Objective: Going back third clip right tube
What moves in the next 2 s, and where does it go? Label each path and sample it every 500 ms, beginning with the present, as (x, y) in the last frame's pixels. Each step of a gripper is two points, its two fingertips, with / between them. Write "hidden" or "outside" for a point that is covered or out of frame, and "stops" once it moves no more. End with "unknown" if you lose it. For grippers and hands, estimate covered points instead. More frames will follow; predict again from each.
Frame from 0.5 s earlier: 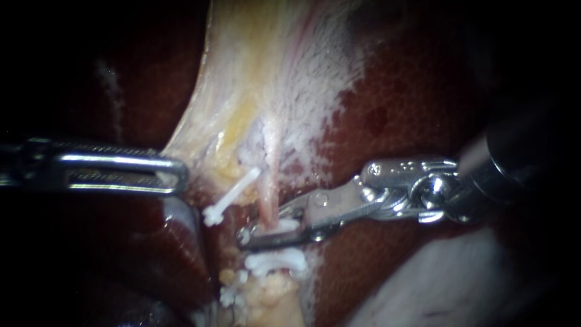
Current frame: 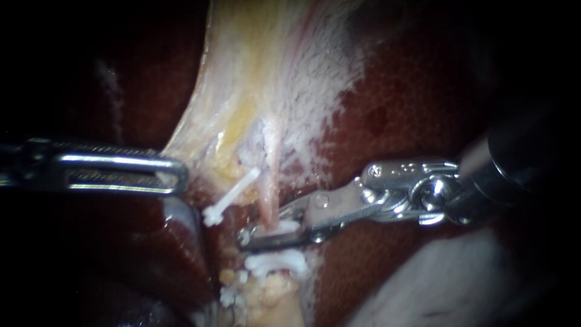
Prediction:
white surgical clip: (272, 231) (272, 223) (273, 221) (275, 220) (278, 219)
left gripper: (187, 179)/(179, 166) (186, 179)/(178, 166) (184, 176)/(175, 162) (189, 177)/(180, 164) (206, 182)/(195, 170)
right gripper: (243, 232)/(241, 245) (251, 203)/(253, 259) (301, 181)/(310, 245) (331, 167)/(339, 235) (337, 168)/(345, 236)

